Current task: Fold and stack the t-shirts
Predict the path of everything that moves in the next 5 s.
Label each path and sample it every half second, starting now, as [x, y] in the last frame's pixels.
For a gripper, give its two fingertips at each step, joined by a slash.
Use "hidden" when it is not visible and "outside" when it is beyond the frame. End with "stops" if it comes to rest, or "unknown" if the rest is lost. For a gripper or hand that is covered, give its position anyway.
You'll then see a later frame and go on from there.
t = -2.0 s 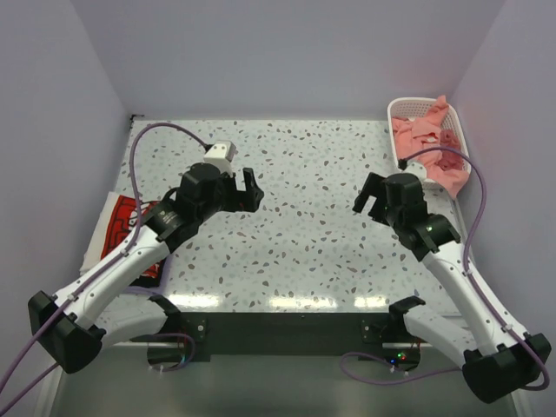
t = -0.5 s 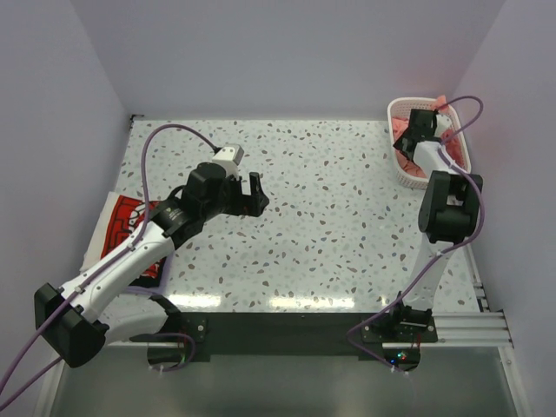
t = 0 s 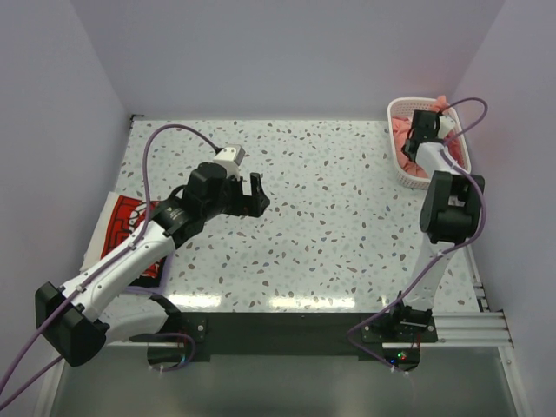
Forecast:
salmon pink t-shirt: [424, 146] [420, 141] [420, 126] [426, 117] [422, 106] [409, 138] [388, 137] [377, 138] [387, 143] [397, 148] [396, 146]
robot's left gripper: [240, 197]/[268, 201] [240, 197]/[268, 201] [237, 196]/[266, 200] [240, 199]/[268, 203] [246, 201]/[273, 206] [247, 201]/[274, 206] [287, 238]/[304, 243] [332, 230]/[349, 235] [332, 224]/[348, 228] [351, 229]/[366, 235] [359, 239]/[372, 245]
robot's right gripper: [414, 155]/[414, 155] [429, 132]/[429, 132] [448, 76]/[448, 76] [479, 16]/[479, 16] outside outside [428, 11]/[428, 11] [420, 47]/[420, 47] [447, 17]/[447, 17] [455, 8]/[455, 8] [441, 25]/[441, 25]

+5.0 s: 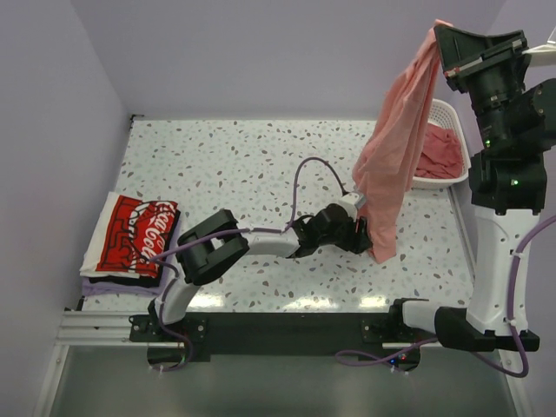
salmon pink t-shirt: [395, 145] [388, 146] [389, 147] [389, 147] [390, 148] [390, 149] [391, 151] [360, 171] [306, 185] [285, 113] [295, 121]
robot's left gripper: [360, 239]/[372, 245] [360, 240]/[372, 246] [368, 235]/[381, 240] [371, 233]/[384, 238] [370, 235]/[383, 240] [376, 235]/[383, 237] [371, 237]/[371, 237] [292, 211]/[292, 211] [195, 150]/[195, 150] [175, 48]/[175, 48] [195, 149]/[196, 149]
robot's right gripper: [441, 26]/[441, 26] [433, 38]/[433, 38] [433, 39]/[433, 39] [432, 40]/[432, 40] [434, 41]/[434, 41] [433, 44]/[433, 44] [436, 48]/[436, 48] [443, 69]/[443, 69] [425, 90]/[425, 90] [384, 53]/[384, 53] [396, 119]/[398, 123]

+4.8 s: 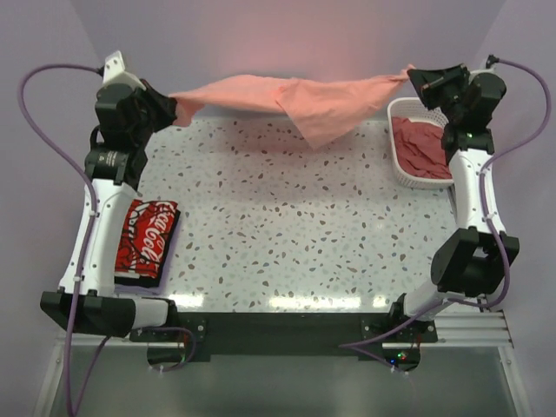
salmon pink t-shirt: [300, 102] [285, 161] [285, 162] [285, 162] [285, 163] [296, 176] [301, 182] [301, 182] [300, 183] [298, 183] [295, 189]
robot's left gripper: [175, 101]/[175, 101] [206, 218]/[218, 211] [200, 220]/[211, 211] [197, 221]/[209, 212] [197, 227]/[207, 218] [197, 242]/[208, 233] [198, 249]/[209, 239] [204, 241]/[204, 241] [196, 239]/[196, 239] [195, 239]/[195, 239] [183, 241]/[183, 241]
robot's right gripper: [409, 73]/[409, 73] [368, 185]/[378, 200] [349, 210]/[364, 222] [352, 204]/[360, 211] [358, 209]/[358, 209] [385, 209]/[391, 215] [378, 220]/[389, 228] [378, 238]/[388, 247] [374, 257]/[384, 266] [368, 260]/[369, 260] [373, 259]/[373, 259]

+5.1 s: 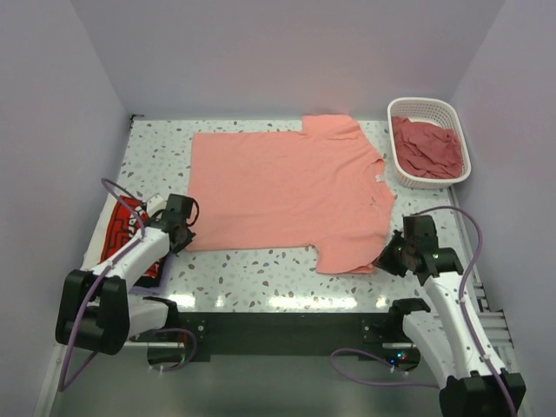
salmon pink t-shirt: [294, 191] [294, 193] [292, 188] [292, 182] [292, 177] stops
robot's left gripper: [181, 243]/[181, 243] [180, 244]/[180, 244] [188, 220]/[188, 220] [193, 213]/[193, 213] [186, 205]/[186, 205] [185, 204]/[185, 204] [188, 196]/[188, 196] [188, 196]/[188, 196] [190, 196]/[190, 196] [191, 194]/[191, 194] [193, 191]/[193, 191]
robot's right gripper: [374, 263]/[374, 263] [381, 259]/[381, 259] [370, 219]/[370, 219] [363, 183]/[363, 183] [367, 170]/[367, 170] [372, 161]/[372, 161] [380, 171]/[380, 171] [388, 175]/[388, 175] [388, 173]/[388, 173] [386, 177]/[386, 177] [385, 177]/[385, 177]

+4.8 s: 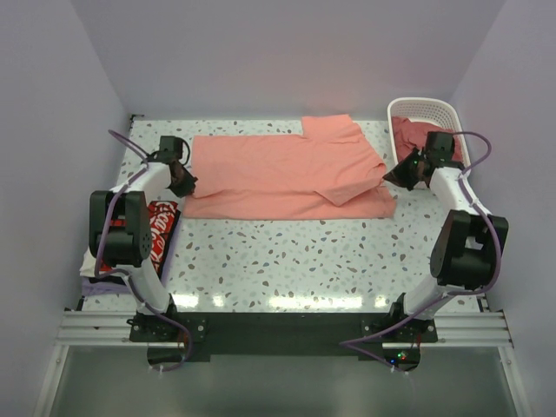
robot's left gripper: [191, 192]/[191, 192] [195, 189]/[195, 189] [188, 191]/[192, 187] [184, 198]/[199, 184] [198, 194]/[216, 180] [199, 192]/[215, 179] [193, 193]/[209, 179] [193, 193]/[209, 179] [191, 188]/[206, 173] [189, 182]/[204, 166] [188, 214]/[203, 199]
robot's right gripper: [386, 177]/[386, 177] [385, 177]/[385, 177] [384, 177]/[384, 177] [383, 176]/[383, 176] [374, 159]/[375, 161] [365, 159]/[373, 169] [337, 179]/[348, 187] [327, 185]/[341, 194] [322, 179]/[335, 188] [308, 160]/[322, 170] [351, 164]/[364, 174]

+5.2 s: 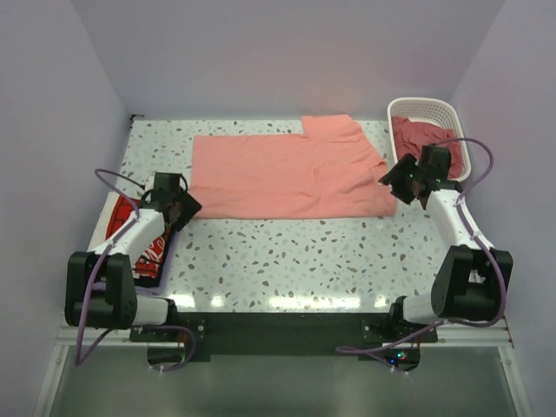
salmon pink t-shirt: [292, 174] [292, 174] [292, 174] [292, 174] [289, 176] [285, 180] [283, 182] [284, 182] [286, 189] [291, 207] [292, 212]
robot's left gripper: [188, 220]/[199, 209] [189, 223]/[196, 214] [188, 223]/[195, 213] [191, 213]/[191, 213] [184, 217]/[184, 217] [183, 234]/[183, 234] [184, 233]/[184, 233] [185, 233]/[185, 233] [183, 236]/[183, 236] [179, 255]/[179, 255] [168, 266]/[183, 246]
robot's right gripper: [380, 181]/[390, 191] [384, 210]/[393, 220] [383, 211]/[391, 220] [387, 215]/[387, 215] [402, 219]/[402, 219] [384, 227]/[392, 236] [382, 208]/[389, 218] [380, 209]/[384, 214] [392, 216]/[392, 216] [400, 242]/[400, 242] [392, 244]/[404, 258]

